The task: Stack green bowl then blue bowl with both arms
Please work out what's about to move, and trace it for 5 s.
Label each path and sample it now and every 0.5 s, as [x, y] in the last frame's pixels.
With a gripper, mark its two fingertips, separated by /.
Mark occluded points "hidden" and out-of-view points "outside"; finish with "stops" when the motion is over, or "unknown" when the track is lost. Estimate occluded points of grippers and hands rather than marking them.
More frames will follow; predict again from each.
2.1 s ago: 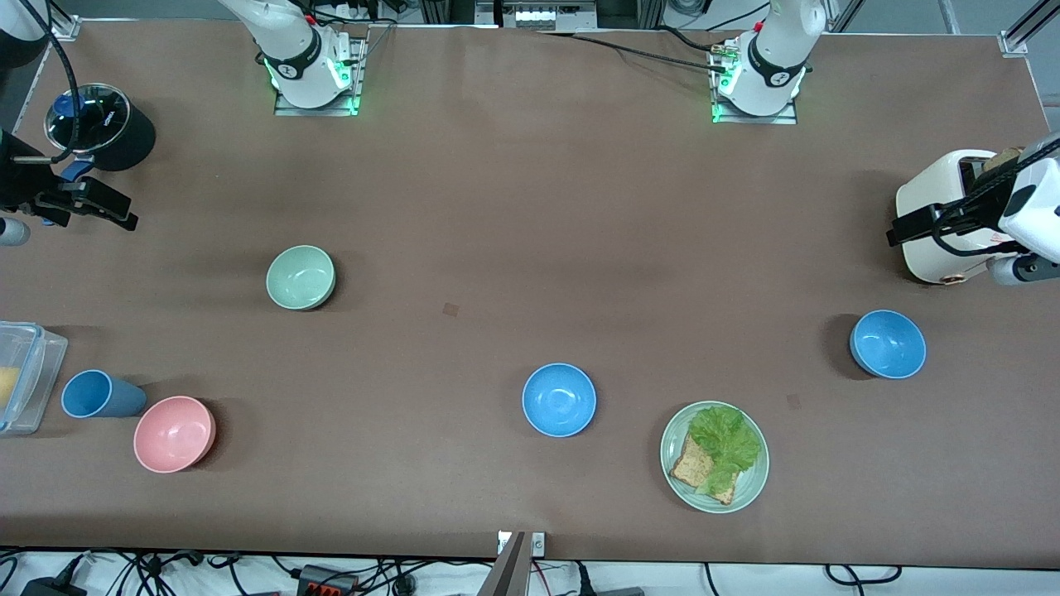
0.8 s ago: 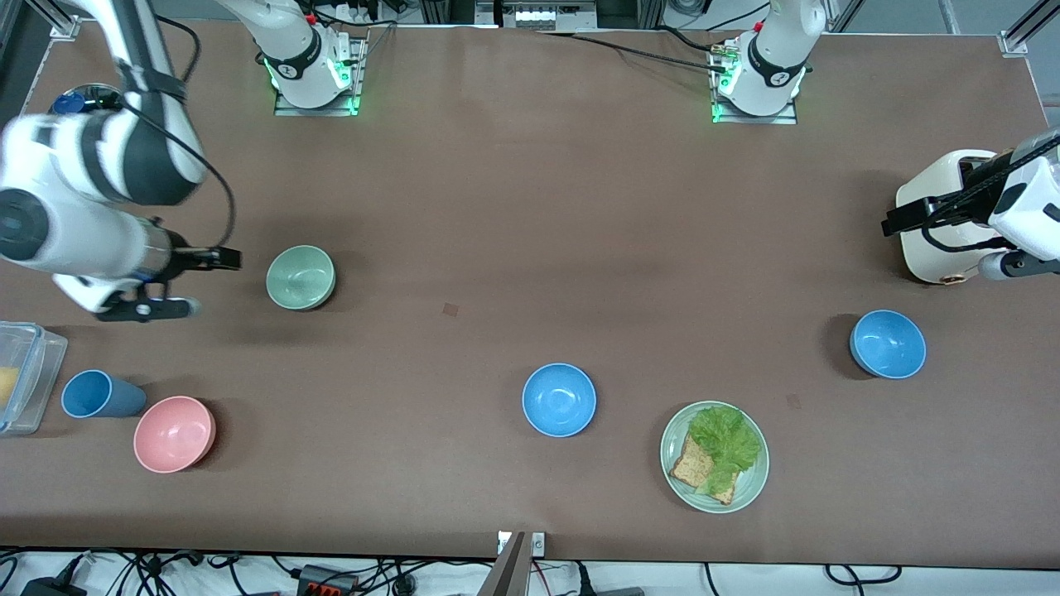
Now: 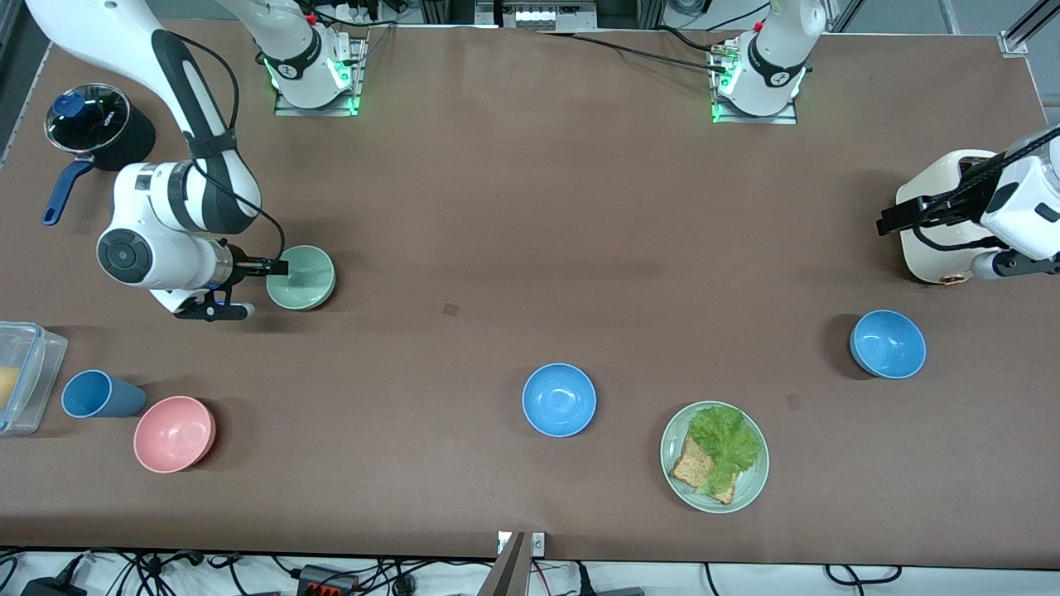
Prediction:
green bowl: [300, 276] [300, 273] [307, 271] [361, 281] [494, 252] [534, 236] [548, 230] stops
blue bowl: [888, 344] [888, 344] [888, 344] [888, 344] [888, 344] [888, 344] [888, 344] [888, 344] [888, 344] [884, 346] [869, 329]
robot's left gripper: [881, 229]/[942, 220] [881, 229]/[942, 220] [881, 228]/[942, 220] [881, 224]/[942, 216] [883, 225]/[944, 216] [918, 249]/[974, 233] [926, 298]/[976, 281] [905, 320]/[948, 306] [892, 335]/[930, 324] [898, 336]/[914, 332] [906, 338]/[908, 338]
robot's right gripper: [236, 267]/[280, 269] [250, 267]/[282, 269] [269, 270]/[271, 270] [328, 283]/[330, 282] [455, 255]/[457, 255] [498, 236]/[501, 235] [514, 234]/[517, 234] [486, 250]/[522, 248] [360, 280]/[415, 287] [272, 297]/[329, 312] [132, 307]/[189, 322]

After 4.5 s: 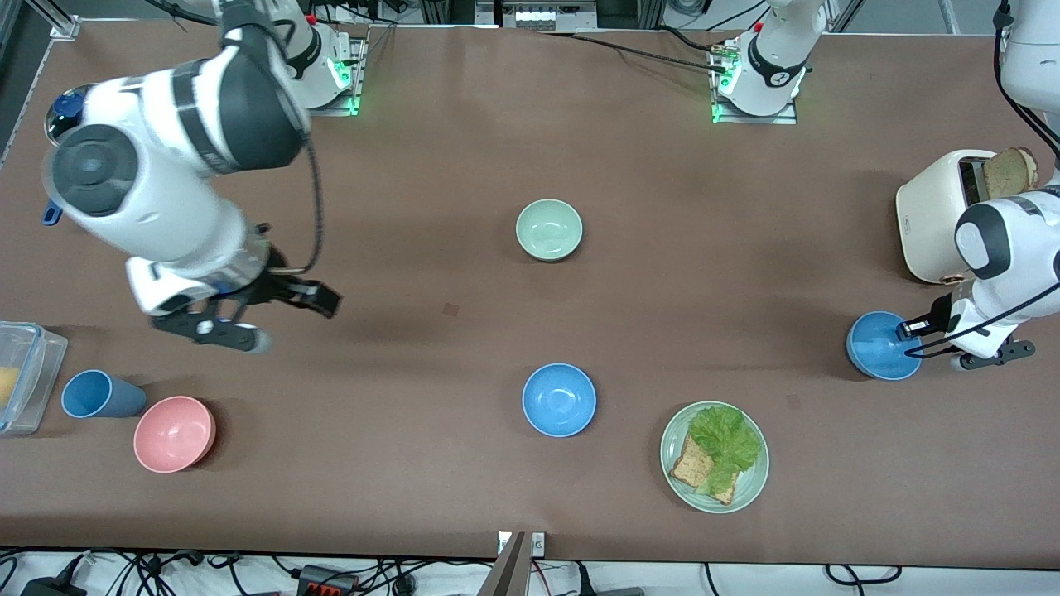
blue bowl: [884, 346] [869, 329] [853, 311] [741, 279] [624, 242] [573, 226] [563, 220] [564, 226] [556, 217] [552, 219] [550, 225]
robot's left gripper: [898, 336]/[914, 332] [906, 338]/[908, 338] [883, 308]/[885, 307] [759, 267]/[761, 266] [649, 227]/[651, 226] [599, 211]/[601, 210] [593, 209]/[595, 208] [591, 216]/[593, 215] [582, 206]/[584, 206] [584, 207]/[586, 206] [576, 217]/[587, 212]
robot's right gripper: [272, 297]/[329, 312] [132, 307]/[189, 322] [38, 291]/[104, 298] [38, 264]/[105, 268] [64, 235]/[127, 239] [62, 222]/[126, 225] stops

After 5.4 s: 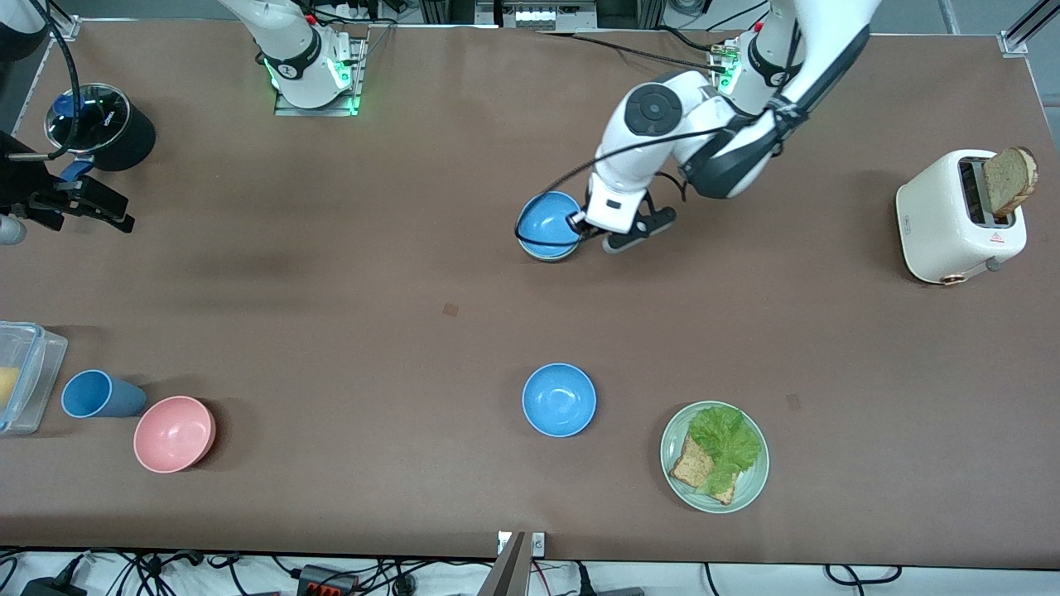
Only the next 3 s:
robot's left gripper: [584, 233]/[597, 227] [652, 271]/[669, 264] [720, 280]/[763, 277] [860, 258]/[918, 257] [900, 217]/[963, 213] [886, 213]/[950, 211] [889, 213]/[953, 211]

